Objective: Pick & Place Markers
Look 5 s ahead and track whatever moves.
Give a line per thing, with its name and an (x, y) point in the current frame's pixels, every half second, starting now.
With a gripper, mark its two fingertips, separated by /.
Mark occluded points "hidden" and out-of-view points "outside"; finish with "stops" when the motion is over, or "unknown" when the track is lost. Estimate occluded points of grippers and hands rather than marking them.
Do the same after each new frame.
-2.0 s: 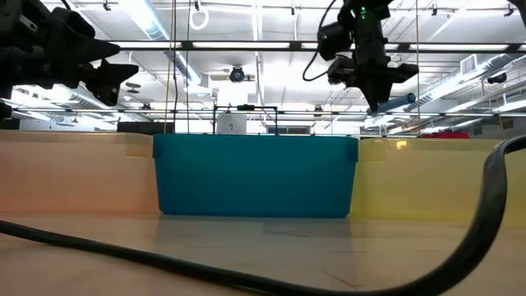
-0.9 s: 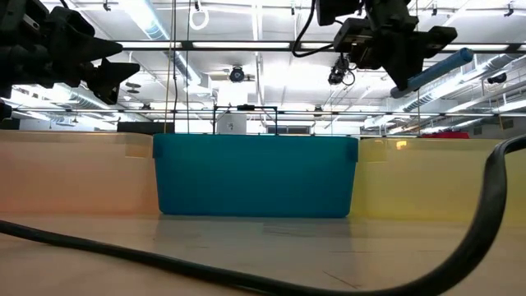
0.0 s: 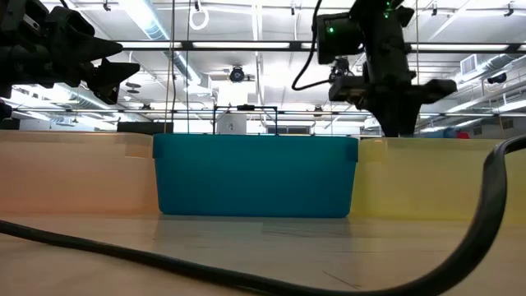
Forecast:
robot's right gripper: (398, 145)/(404, 145) (404, 179)/(411, 179) (407, 196)/(413, 195) (402, 197)/(419, 194) (399, 195)/(420, 192) (392, 162)/(411, 163) (396, 120)/(409, 124) (404, 91)/(414, 97) (400, 75)/(409, 83) (393, 82)/(402, 89) (383, 99)/(390, 103)

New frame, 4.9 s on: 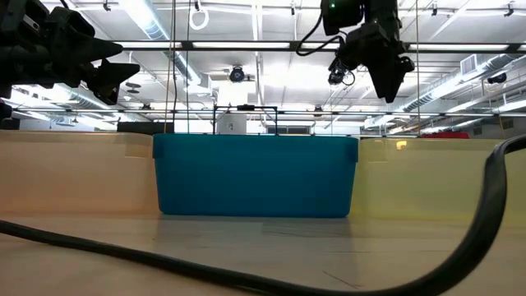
robot's right gripper: (383, 96)/(391, 101) (386, 109)/(392, 112) (392, 117)/(398, 118) (394, 134)/(401, 135) (400, 145)/(407, 146) (398, 150)/(405, 150) (398, 163)/(404, 163) (403, 175)/(408, 175) (409, 187)/(412, 188) (412, 193)/(414, 194) (413, 193)/(414, 193)

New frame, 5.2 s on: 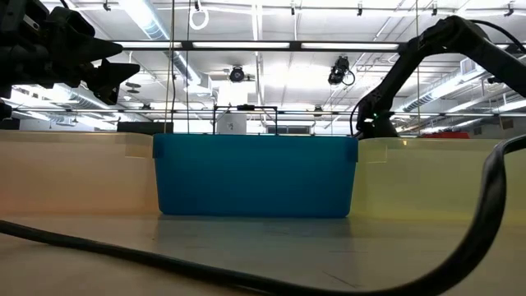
teal marker: hidden hidden hidden (416, 135) (417, 127) (421, 115) (423, 106) (422, 97) (419, 92) (411, 99) hidden
robot's right gripper: (415, 190)/(416, 190) (408, 168)/(410, 168) (408, 146)/(412, 146) (408, 135)/(412, 135) (396, 129)/(401, 128) (404, 117)/(409, 117) (412, 109)/(418, 109) (407, 102)/(414, 102) (408, 92)/(416, 93) (397, 104)/(404, 104) (386, 141)/(394, 142)

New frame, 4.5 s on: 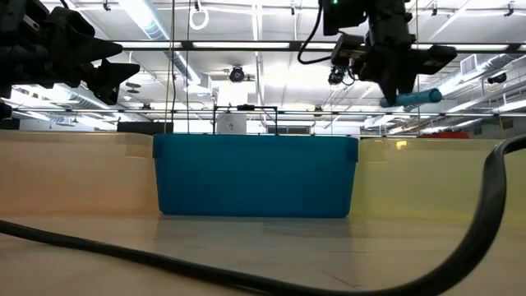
robot's right gripper: (397, 104)/(404, 104) (386, 141)/(394, 142) (408, 180)/(416, 179) (397, 188)/(406, 188) (391, 189)/(406, 189) (383, 184)/(409, 185) (366, 156)/(378, 163) (323, 113)/(328, 126) (292, 64)/(293, 79) (286, 40)/(286, 56) (289, 30)/(287, 47)

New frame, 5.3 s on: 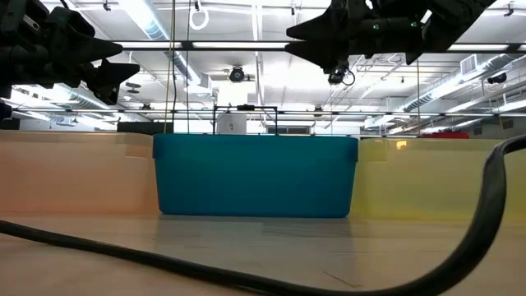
robot's left gripper: (140, 70)/(123, 51) (143, 71)/(130, 52) (146, 63)/(139, 44) (152, 49)/(148, 28) (164, 50)/(157, 33) (150, 68)/(134, 57) (144, 93)/(119, 91) (150, 106)/(127, 105) (168, 117)/(145, 116) (164, 135)/(140, 133) (169, 155)/(147, 153)
robot's right gripper: (289, 31)/(287, 46) (289, 28)/(286, 44) (289, 22)/(286, 41) outside/(304, 20) outside/(312, 9) outside/(313, 8) outside/(313, 8) outside/(315, 4) outside/(315, 2) stops

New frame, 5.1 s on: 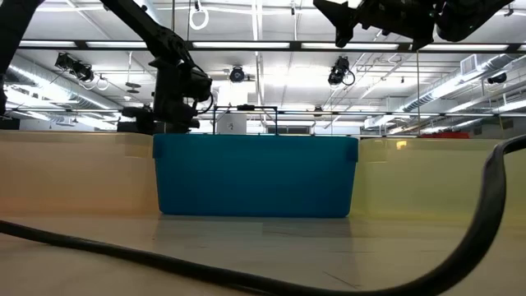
dark gray marker: hidden hidden hidden hidden hidden hidden hidden hidden (196, 88) (222, 38) (238, 1)
robot's left gripper: (172, 155)/(151, 154) (151, 176)/(130, 173) (167, 180)/(148, 181) (165, 188)/(145, 191) (166, 188)/(147, 191) (152, 190)/(148, 191) (153, 181)/(149, 181) (176, 137)/(174, 137) (198, 90)/(196, 91) (228, 40)/(227, 42) outside
robot's right gripper: outside outside/(316, 4) outside/(315, 8) outside/(315, 7) outside/(315, 8) outside/(315, 6) outside/(315, 7) outside/(315, 7) outside/(315, 10) outside outside

